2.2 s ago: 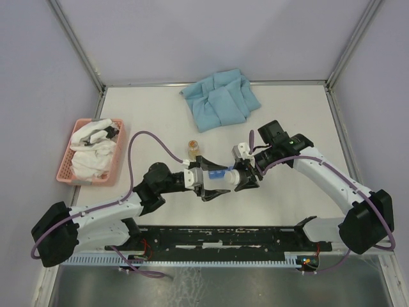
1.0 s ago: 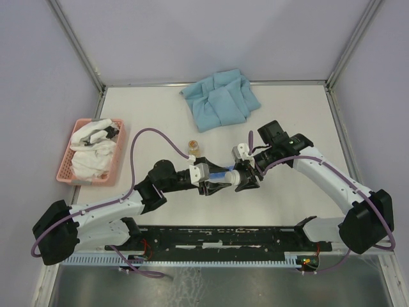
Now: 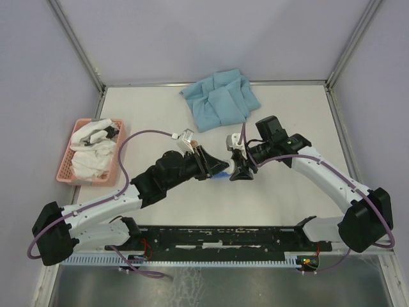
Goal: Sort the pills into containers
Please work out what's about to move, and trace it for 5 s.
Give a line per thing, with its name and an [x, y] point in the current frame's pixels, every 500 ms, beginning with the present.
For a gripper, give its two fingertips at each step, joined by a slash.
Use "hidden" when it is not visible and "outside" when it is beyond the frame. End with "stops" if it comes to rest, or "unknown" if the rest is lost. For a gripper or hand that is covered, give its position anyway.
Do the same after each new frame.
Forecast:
robot's left gripper: [222, 165]/[227, 164] [218, 167]/[228, 166] [203, 172]/[213, 191] [220, 155]/[227, 178] [227, 164]/[230, 182] [229, 169]/[230, 179] [226, 165]/[230, 169] [226, 166]/[233, 164] [212, 173]/[222, 176] [202, 173]/[212, 194] [221, 155]/[226, 179]
robot's right gripper: [230, 178]/[228, 165] [230, 178]/[229, 165] [232, 183]/[229, 170] [233, 185]/[230, 172] [233, 186]/[230, 173] [233, 186]/[230, 174] [232, 181]/[230, 168] [232, 179]/[231, 167] [232, 181]/[230, 168] [233, 183]/[230, 171] [233, 184]/[230, 172]

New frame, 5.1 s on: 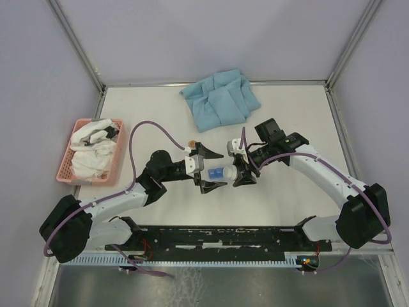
robot's left gripper: [224, 157]/[227, 182] [226, 162]/[228, 182] [227, 163]/[229, 181] [227, 164]/[229, 180] [227, 167]/[229, 176] [227, 169]/[230, 175] [225, 170]/[231, 169] [213, 172]/[224, 178] [211, 168]/[219, 190] [225, 161]/[228, 182] [228, 163]/[230, 180]

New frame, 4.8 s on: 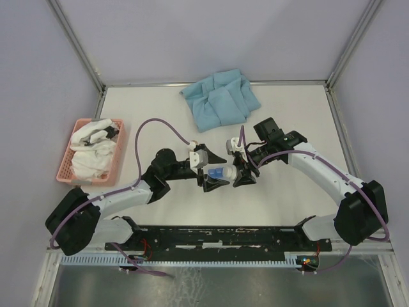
white pill bottle: [243, 173] [243, 173] [243, 172] [242, 171] [241, 171] [240, 171] [240, 171] [240, 171] [240, 171] [241, 162] [252, 106]
robot's left gripper: [227, 162]/[229, 182] [228, 163]/[230, 180] [228, 164]/[230, 177] [227, 166]/[229, 173] [218, 163]/[223, 163] [194, 162]/[201, 161] [161, 169]/[168, 164] [158, 162]/[164, 157] [155, 164]/[164, 157] [162, 154]/[173, 148] [174, 159]/[185, 159]
robot's right gripper: [233, 185]/[230, 173] [233, 185]/[230, 173] [233, 185]/[230, 173] [233, 184]/[230, 172] [231, 182]/[229, 170] [231, 183]/[229, 171] [232, 182]/[229, 170] [232, 182]/[230, 170] [232, 182]/[230, 170] [231, 174]/[230, 162] [231, 121]/[234, 106]

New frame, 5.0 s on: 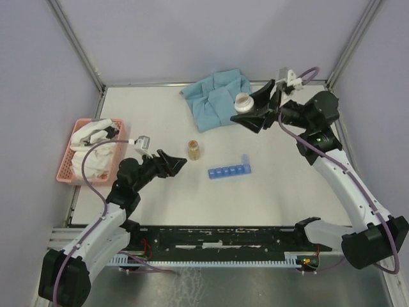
white pill bottle: [252, 104] [255, 115] [257, 125] [260, 135] [259, 147] [257, 158] [258, 161] [259, 162] stops
robot's left gripper: [174, 159]/[185, 159] [177, 157]/[187, 160] [182, 156]/[191, 161] [181, 157]/[192, 161] [173, 158]/[189, 164] [170, 161]/[186, 166] stops
robot's right gripper: [231, 117]/[234, 102] [260, 115]/[261, 98] [255, 112]/[258, 100] [243, 147]/[245, 134] [246, 165]/[246, 152] [252, 171]/[251, 159] [254, 173]/[254, 162] [257, 173]/[257, 162] [258, 174]/[257, 163] stops

